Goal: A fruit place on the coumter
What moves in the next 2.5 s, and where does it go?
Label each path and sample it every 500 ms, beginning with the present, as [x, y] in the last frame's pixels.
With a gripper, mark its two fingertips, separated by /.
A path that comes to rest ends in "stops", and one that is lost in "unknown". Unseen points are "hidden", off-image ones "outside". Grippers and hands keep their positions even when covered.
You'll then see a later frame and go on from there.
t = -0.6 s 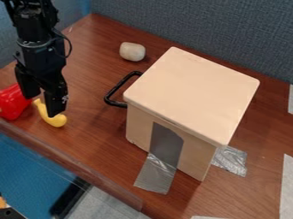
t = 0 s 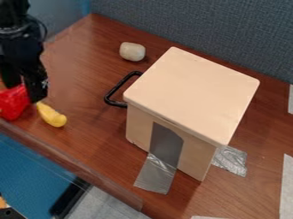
red bell pepper: [13, 102] [13, 102] [10, 101] [14, 92] [53, 58] [119, 63]
black robot gripper: [13, 85]/[36, 101] [2, 87]/[21, 103] [0, 92]/[15, 107] [3, 84]/[18, 98] [37, 50]/[61, 63] [102, 55]/[128, 70]

